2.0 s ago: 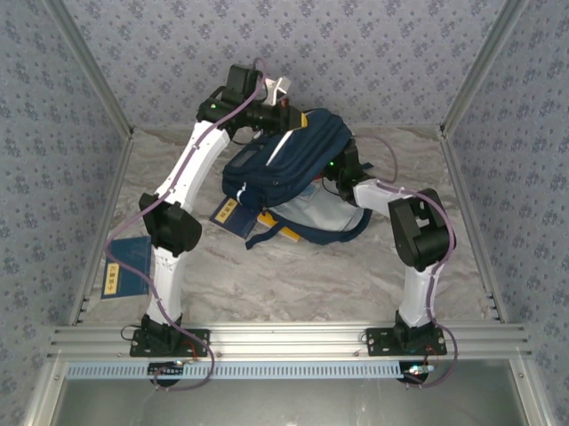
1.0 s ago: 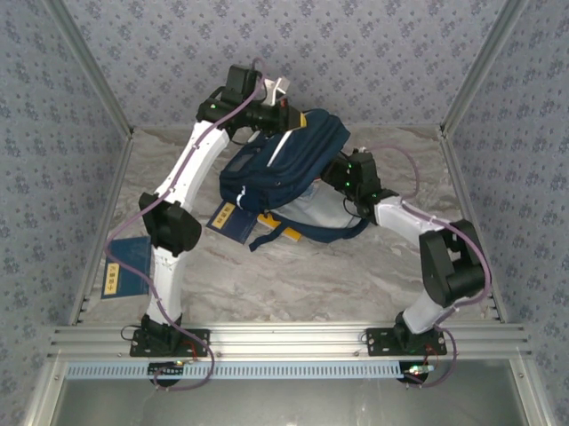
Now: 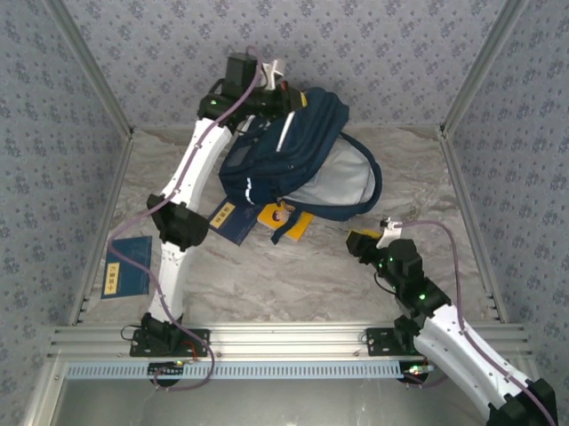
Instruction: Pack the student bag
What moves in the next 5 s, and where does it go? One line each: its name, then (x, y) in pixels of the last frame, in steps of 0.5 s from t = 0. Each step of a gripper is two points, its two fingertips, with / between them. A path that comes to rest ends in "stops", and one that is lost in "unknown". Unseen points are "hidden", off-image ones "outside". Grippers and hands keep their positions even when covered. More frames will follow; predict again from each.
navy backpack: (300, 160) (314, 189) (317, 194) stops
teal-blue book with yellow label: (127, 267) (127, 267) (127, 267) (127, 267) (127, 266) (135, 261) (174, 245) (204, 257) (214, 261) stops
dark navy book with yellow label: (235, 219) (237, 210) stops
robot's left gripper: (305, 102)/(305, 102) (348, 162)/(353, 161) (294, 159)/(310, 159) (134, 243)/(152, 216) (132, 269)/(142, 242) (135, 265)/(143, 240) (180, 246)/(189, 223) (217, 259)/(228, 239) (206, 267)/(223, 249) (182, 280)/(199, 259) (190, 275)/(204, 257)
robot's right gripper: (350, 231)/(362, 232) (383, 236)/(402, 242) (385, 231)/(406, 236) (354, 238)/(375, 240) (330, 247)/(349, 245) (315, 249)/(335, 247) (305, 249)/(325, 246) (283, 252)/(303, 248) (245, 253)/(262, 251) (223, 250)/(238, 251) (216, 249)/(232, 252)

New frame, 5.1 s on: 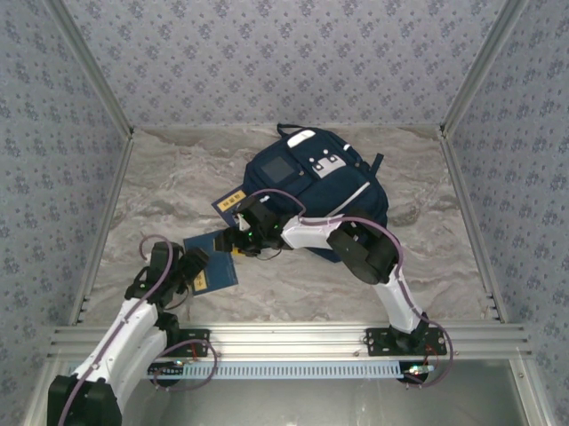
teal-blue book with yellow label: (211, 263) (205, 260) (212, 259) (217, 254) (221, 253) (235, 247) (245, 236) (254, 228) (261, 219) (266, 209) (271, 199)
robot's left gripper: (190, 275)/(203, 258) (190, 275)/(198, 264) (200, 271)/(202, 269) (204, 261)/(205, 260) (208, 258)/(209, 257) (201, 265)/(212, 251) (211, 234)/(225, 219) (237, 216)/(241, 212) (235, 195)/(235, 194) (242, 179)/(242, 177) (248, 181)/(248, 180)
robot's right gripper: (216, 249)/(231, 252) (210, 239)/(221, 246) (219, 240)/(231, 246) (226, 245)/(241, 250) (226, 244)/(235, 252) (239, 243)/(240, 244) (245, 231)/(246, 232) (253, 224)/(254, 224) (274, 215)/(279, 218) (270, 217)/(274, 218) (278, 207)/(280, 207)

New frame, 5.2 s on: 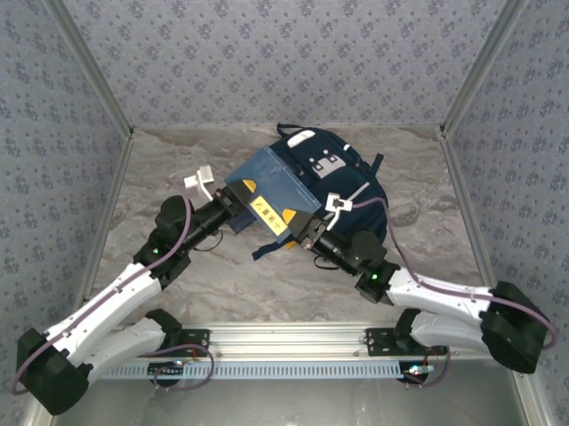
teal-blue book with yellow label: (273, 194) (374, 207) (425, 218) (417, 221) (395, 221) (373, 220) (351, 204) (342, 187) hidden hidden hidden
robot's left gripper: (251, 186)/(253, 183) (287, 185)/(308, 186) (335, 194)/(347, 196) (350, 210)/(353, 211) (346, 193)/(346, 193) (326, 151)/(326, 151) (328, 150)/(328, 150) (329, 148)/(329, 148) (331, 147)/(331, 147) (328, 145)/(328, 145) (330, 150)/(330, 150)
robot's right gripper: (286, 211)/(286, 211) (377, 223)/(380, 224) (425, 239)/(428, 240) (425, 240)/(429, 241) (421, 240)/(425, 241) (377, 240)/(380, 241) (350, 214)/(352, 216) (341, 191)/(342, 193) (317, 177)/(317, 179) (312, 169)/(321, 184) (361, 187)/(373, 202)

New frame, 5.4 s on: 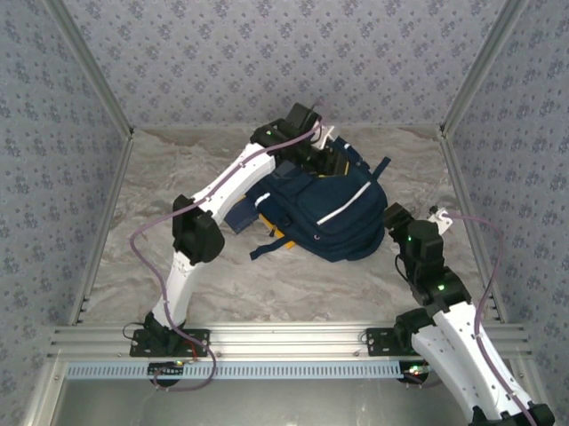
navy backpack: (317, 193) (316, 194) (317, 194) (318, 193) (323, 191) (325, 190) stops
dark navy book with yellow label: (240, 207) (240, 207) (242, 209) (246, 212) (251, 219) (253, 222) (253, 222) (252, 221) (250, 216) (245, 203) (248, 206)
yellow book: (286, 219) (286, 219) (289, 220) (293, 222) (307, 224) stops
robot's left gripper: (335, 173)/(345, 172) (217, 155)/(229, 147) (221, 187)/(231, 178) (226, 206)/(235, 196) (230, 223)/(237, 214) (234, 226)/(240, 219) (238, 220)/(243, 212) (243, 224)/(245, 220) (239, 224)/(240, 223) (231, 207)/(232, 207) (232, 210)/(233, 209)
robot's right gripper: (394, 206)/(411, 222) (320, 218)/(341, 220) (272, 232)/(292, 229) (267, 236)/(286, 234) (249, 227)/(267, 227) (257, 226)/(274, 227) (258, 225)/(273, 227) (257, 225)/(273, 227) (256, 224)/(272, 226) (272, 210)/(296, 217) (261, 196)/(273, 208)

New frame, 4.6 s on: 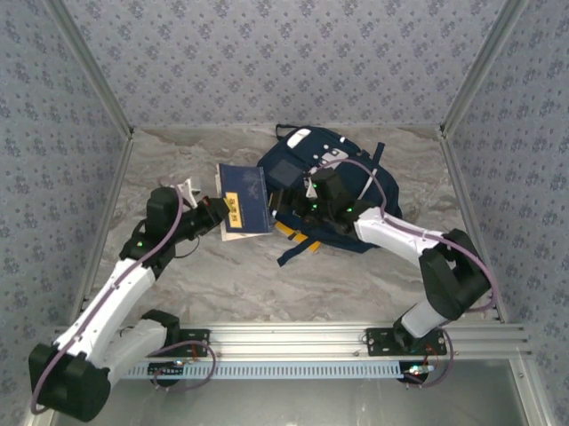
dark navy book with yellow label: (244, 201) (249, 206) (252, 209) (256, 213) (255, 215) (247, 206) (244, 199) (247, 195) (271, 192) (350, 189) (417, 199)
robot's left gripper: (229, 205)/(230, 205) (234, 211)/(234, 210) (235, 213)/(236, 213) (221, 220)/(233, 214) (236, 216)/(245, 211) (244, 209)/(245, 209) (224, 193)/(224, 192) (230, 193)/(230, 191) (232, 194)/(232, 193) (256, 189)/(271, 184) (344, 176)/(358, 177)
robot's right gripper: (272, 203)/(295, 212) (259, 198)/(269, 209) (251, 206)/(254, 212) (265, 207)/(266, 209) (259, 217)/(259, 218) (266, 216)/(268, 218) (283, 214)/(292, 219) (267, 203)/(271, 207) (265, 206)/(265, 206) (363, 195)/(364, 197) (422, 212)/(425, 214)

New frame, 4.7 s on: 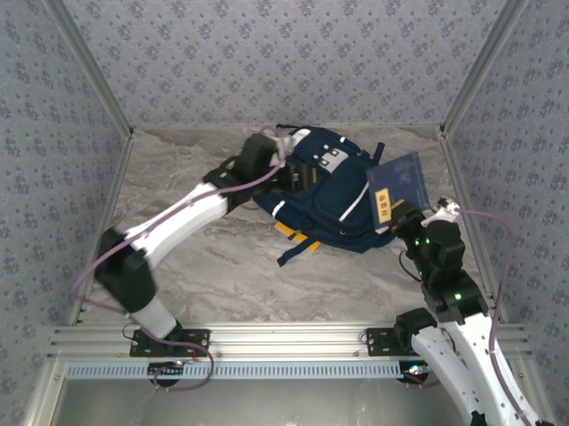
navy backpack: (327, 189) (327, 189) (327, 189) (324, 188) (320, 188) (317, 191) (313, 198) (295, 192) (275, 187) (260, 187) (256, 188)
dark navy book with yellow label: (397, 192) (429, 203) (429, 205) (414, 206) (399, 206) (370, 202) (333, 194) hidden hidden (254, 192) hidden
robot's left gripper: (295, 177)/(312, 176) (357, 181)/(370, 182) (365, 198)/(372, 198) (363, 195)/(363, 195) (333, 142)/(333, 142) (327, 155)/(327, 155) (318, 156)/(318, 156) (306, 155)/(306, 155) (244, 142)/(244, 142) (224, 143)/(224, 143) (249, 150)/(249, 150)
robot's right gripper: (398, 202)/(400, 204) (426, 217)/(429, 219) (426, 219)/(429, 221) (424, 219)/(427, 221) (422, 219)/(425, 220) (357, 213)/(358, 214) (332, 197)/(333, 198) (289, 178)/(297, 187) (293, 185)/(307, 196) (315, 186)/(331, 195) (280, 171)/(290, 181)

